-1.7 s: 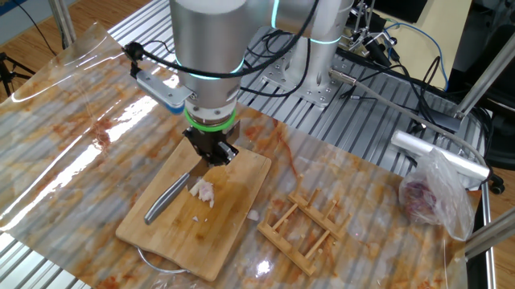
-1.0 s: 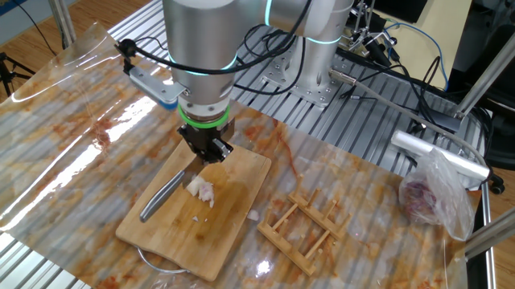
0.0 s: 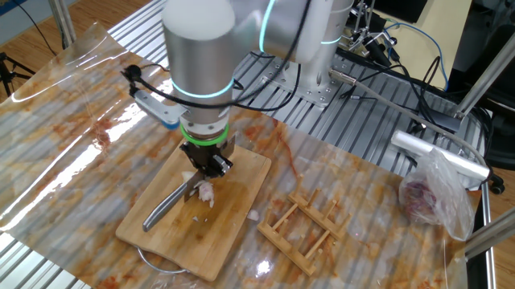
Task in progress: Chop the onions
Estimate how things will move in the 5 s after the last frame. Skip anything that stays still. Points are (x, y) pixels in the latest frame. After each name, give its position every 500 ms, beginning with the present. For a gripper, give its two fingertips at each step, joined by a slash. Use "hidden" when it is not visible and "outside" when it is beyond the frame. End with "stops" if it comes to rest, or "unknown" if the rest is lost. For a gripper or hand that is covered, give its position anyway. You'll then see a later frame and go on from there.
steel kitchen knife: (192, 181) (191, 181) (191, 175) (187, 166) (185, 163) (186, 164) (187, 165) (187, 165) (188, 172) stops
gripper: (207, 177)/(206, 177) (207, 178)/(206, 177) (207, 171)/(207, 171) (204, 161)/(203, 161) (199, 160)/(199, 159) (202, 160)/(201, 160) (202, 161)/(202, 161) (203, 162)/(203, 162) (204, 169)/(204, 168) (204, 173)/(204, 172) (205, 173)/(204, 173)

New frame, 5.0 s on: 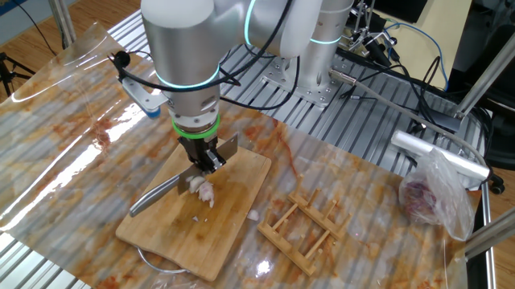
steel kitchen knife: (188, 175) (189, 178) (189, 173) (190, 166) (187, 165) (185, 164) (186, 166) (187, 168) (188, 166) (188, 173) (189, 171)
gripper: (205, 175)/(204, 175) (207, 177)/(206, 177) (208, 172)/(208, 172) (206, 162)/(206, 161) (202, 160)/(201, 159) (201, 160)/(201, 159) (203, 163)/(202, 163) (203, 165)/(203, 165) stops

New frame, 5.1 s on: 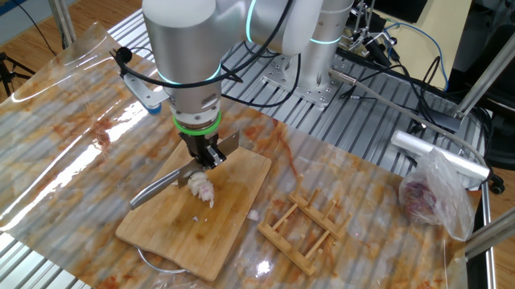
steel kitchen knife: (189, 170) (189, 167) (190, 164) stops
gripper: (205, 167)/(205, 167) (207, 164)/(206, 164) (206, 159)/(206, 159) (204, 156)/(204, 156) (203, 155)/(203, 154) (204, 157)/(203, 157) stops

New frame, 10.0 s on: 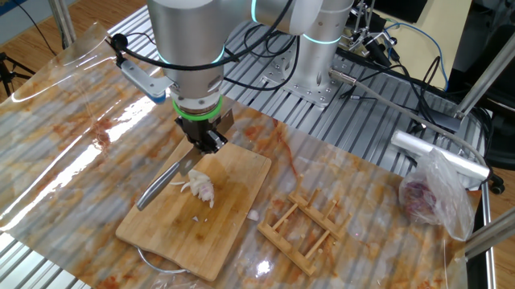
steel kitchen knife: (189, 158) (188, 161) (189, 165) (188, 163) (189, 155) (196, 161) (219, 170) (237, 178) (242, 181) (246, 183) (248, 190)
gripper: (203, 152)/(203, 152) (203, 156)/(202, 156) (205, 161)/(205, 161) (205, 159)/(205, 159) (204, 149)/(204, 149) (215, 158)/(214, 157) (239, 169)/(239, 169) (261, 178)/(260, 178) stops

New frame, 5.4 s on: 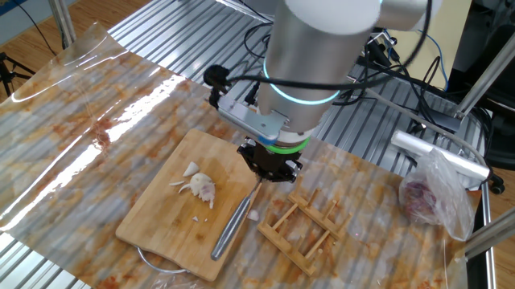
steel kitchen knife: (250, 195) (251, 197) (249, 196) (247, 186) (247, 185) (256, 189) (264, 193) (275, 198) (283, 206) (283, 206) (282, 213)
gripper: (263, 179)/(263, 179) (263, 179)/(262, 179) (263, 180)/(262, 179) (263, 179)/(263, 179) (263, 180)/(263, 180) (267, 181)/(266, 181) (278, 186)/(278, 186) (290, 196)/(290, 196) (295, 204)/(294, 203) (294, 205)/(294, 205) (292, 211)/(292, 210)

